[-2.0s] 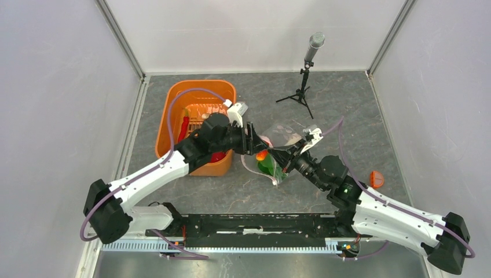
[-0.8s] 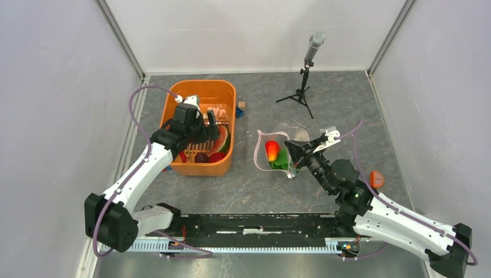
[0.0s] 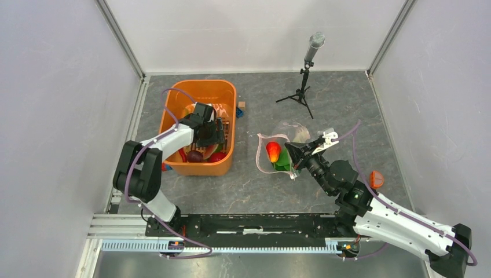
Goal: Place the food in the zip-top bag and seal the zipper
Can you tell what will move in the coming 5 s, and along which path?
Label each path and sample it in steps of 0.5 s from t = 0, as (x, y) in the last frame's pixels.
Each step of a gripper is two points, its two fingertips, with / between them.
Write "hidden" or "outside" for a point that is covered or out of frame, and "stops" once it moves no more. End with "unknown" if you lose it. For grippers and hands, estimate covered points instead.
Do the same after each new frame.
red-orange mango: (273, 151) (273, 151) (273, 151) (272, 153) (272, 153) (272, 152) hidden hidden (265, 142) (263, 151) (272, 149)
green leafy vegetable: (283, 161) (283, 161) (283, 161) (282, 162) (281, 163) (279, 166) (278, 170) (283, 173) (277, 165) (282, 166) (287, 166)
watermelon slice: (213, 145) (209, 143) (206, 130) (224, 134) (250, 163) (260, 159) (262, 160) (270, 163) (273, 149) (285, 149) (288, 145)
dark purple fruit: (195, 157) (194, 150) hidden (196, 144) hidden hidden hidden hidden hidden hidden hidden
robot's left gripper: (210, 145)/(224, 142) (207, 136)/(218, 134) (203, 128)/(214, 126) (223, 133)/(232, 134) (251, 164)/(256, 168) (261, 156)/(270, 160) (265, 155)/(274, 157) (263, 153)/(279, 154) (254, 142)/(268, 149) (244, 138)/(261, 145) (245, 138)/(261, 145)
robot's right gripper: (286, 142)/(286, 142) (286, 143)/(286, 143) (286, 143)/(286, 143) (284, 144)/(284, 144) (281, 144)/(281, 144) (276, 147)/(276, 147) (273, 150)/(273, 150) (279, 150)/(279, 150) (289, 132)/(289, 132) (308, 140)/(308, 140) (296, 121)/(296, 121)

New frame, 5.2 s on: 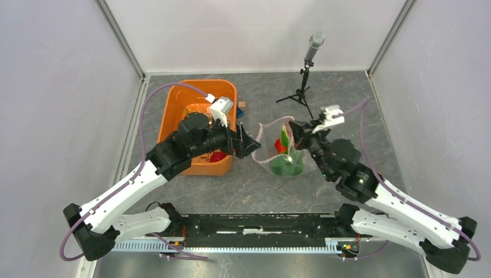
robot's left gripper: (243, 137)/(260, 144) (213, 127)/(234, 130) (184, 122)/(205, 116) (184, 129)/(201, 123) (184, 127)/(198, 123) (189, 125)/(198, 123) (189, 115)/(204, 113) (183, 123)/(197, 122) (181, 124)/(194, 123) (183, 125)/(193, 124) (177, 116)/(191, 116)
robot's right gripper: (291, 120)/(291, 120) (305, 119)/(305, 119) (302, 131)/(302, 131) (300, 135)/(300, 135) (295, 137)/(295, 137) stops

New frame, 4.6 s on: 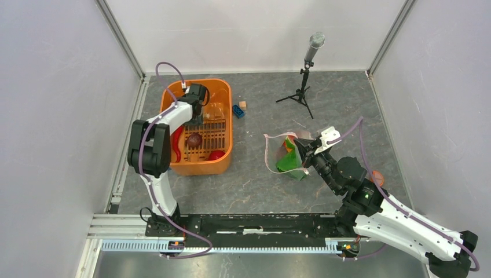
green leafy vegetable: (291, 164) (292, 165) (293, 165) (293, 165) (293, 165) (292, 165) (291, 165) (290, 165) (288, 163) (283, 164) (278, 168)
watermelon slice: (291, 143) (292, 143) (293, 143) (293, 144) (293, 144) (292, 144) (291, 144) (290, 144) (289, 144) (284, 144) (281, 145)
red chili pepper with green stem: (177, 138) (179, 139) (180, 139) (182, 140) (183, 141) (184, 141) (186, 139) (192, 128) (211, 118) (240, 121) (261, 131)
robot's left gripper: (182, 125)/(193, 124) (177, 119)/(191, 118) (179, 124)/(187, 124) (182, 126)/(189, 125) (182, 124)/(190, 123) (179, 128)/(188, 127) (183, 128)/(187, 127) (192, 110)/(196, 110) (202, 98)/(205, 99) (245, 112)/(247, 115) (264, 114)/(266, 119)
robot's right gripper: (295, 138)/(295, 138) (295, 138)/(295, 138) (298, 138)/(298, 138) (299, 139)/(299, 139) (298, 141)/(298, 141) (297, 141)/(297, 141) (297, 141)/(297, 141) (295, 140)/(295, 140) (291, 140)/(291, 140) (286, 141)/(286, 141) (282, 137)/(282, 137)

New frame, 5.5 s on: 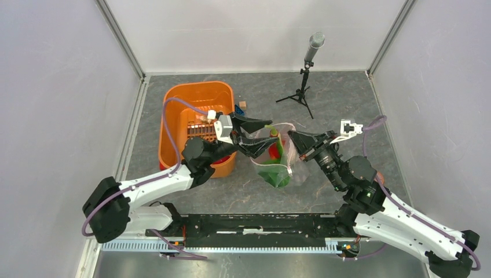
red chili pepper with green stem: (274, 147) (269, 153) (266, 156) (264, 159) (267, 158) (269, 157) (270, 156) (270, 156) stops
robot's left gripper: (272, 121)/(278, 137) (270, 124)/(275, 137) (257, 144)/(261, 157) (251, 161)/(251, 176) (256, 168)/(256, 177) (255, 167)/(255, 176) (256, 171)/(256, 176) (255, 172)/(255, 172) (254, 165)/(254, 165) (267, 163)/(267, 163) (266, 171)/(268, 178)
robot's right gripper: (290, 130)/(290, 130) (294, 129)/(294, 129) (284, 134)/(284, 134) (282, 135)/(282, 135) (283, 135)/(283, 135) (283, 136)/(283, 136) (283, 136)/(283, 136) (283, 136)/(283, 136) (283, 137)/(283, 137) (278, 139)/(278, 139) (278, 139)/(278, 139)

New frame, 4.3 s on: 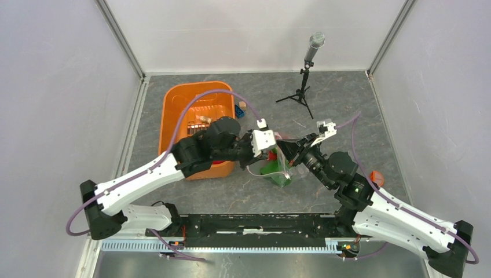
clear zip-top bag: (277, 158) (279, 159) (281, 159) (285, 158) (288, 155) (288, 153) (289, 152) (290, 152) (291, 151) (289, 151) (285, 152)
orange plastic basket: (198, 130) (198, 130) (198, 130) (198, 130) (198, 130) (198, 132) (198, 135) (203, 133) (211, 127) stops
green leafy vegetable: (276, 172) (279, 172) (281, 172) (284, 170) (288, 167) (291, 164) (292, 164) (293, 163) (294, 162) (293, 162) (289, 163)
watermelon slice: (279, 149) (281, 149) (282, 148) (285, 147) (289, 145) (290, 143) (290, 142) (291, 141) (292, 141) (292, 141) (288, 142)
red chili pepper with green stem: (271, 157) (271, 159) (271, 162) (275, 161) (278, 159) (280, 158) (282, 157) (283, 156) (284, 156) (283, 156) (278, 157)
red apple: (220, 159) hidden hidden hidden (220, 159) (218, 163) (214, 167) (216, 156) (225, 132) (221, 128) (238, 132)
dark purple fruit: hidden hidden hidden hidden (197, 144) hidden (193, 154) (199, 150) (209, 143) stops
long red chili pepper: hidden hidden hidden hidden hidden (187, 171) (187, 172) (194, 168) (206, 160) stops
robot's left gripper: (268, 157)/(268, 157) (265, 168)/(265, 169) (264, 160)/(267, 175) (226, 121)/(245, 139) (194, 134)/(216, 136) (200, 148)/(220, 148) (209, 169)/(225, 170) (217, 162)/(228, 163) (224, 123)/(236, 123) (216, 115)/(228, 116) (247, 121)/(256, 125)
robot's right gripper: (278, 139)/(278, 139) (278, 140)/(278, 140) (283, 138)/(283, 138) (287, 142)/(287, 142) (295, 138)/(295, 138) (293, 137)/(293, 137) (294, 136)/(294, 136) (296, 136)/(296, 136) (297, 135)/(297, 135) (296, 136)/(296, 136) (286, 139)/(286, 139)

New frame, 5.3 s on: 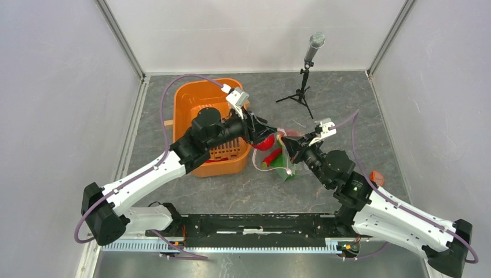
clear zip-top bag: (280, 154) (283, 154) (285, 149) (286, 143) (291, 146) (296, 150) (294, 150) stops
green leafy vegetable: (283, 166) (282, 167) (283, 165) (285, 162) (296, 165) (305, 168) (302, 167) (298, 167) stops
watermelon slice: (283, 143) (288, 144) (288, 139) (288, 133) hidden hidden hidden hidden hidden hidden hidden
red chili pepper with green stem: (272, 157) (275, 155) (274, 153) (272, 151) (282, 154) (291, 155) (286, 153) (282, 151) stops
red apple: (263, 141) (279, 145) (280, 146) (281, 146) (291, 149) (300, 151) (297, 151) (294, 151) stops
robot's left gripper: (268, 122)/(277, 129) (282, 127)/(291, 135) (281, 126)/(292, 136) (267, 119)/(284, 135) (211, 114)/(235, 122) (192, 143)/(214, 147) (199, 161)/(219, 165) (202, 169)/(211, 171) (209, 158)/(209, 158) (209, 131)/(215, 131) (195, 136)/(216, 136)
robot's right gripper: (283, 136)/(283, 136) (289, 133)/(289, 133) (291, 133)/(291, 133) (296, 115)/(296, 115) (318, 103)/(318, 103) (303, 127)/(303, 127) (299, 129)/(299, 129) (301, 128)/(301, 128) (302, 128)/(302, 128) (301, 128)/(301, 128) (298, 130)/(298, 130)

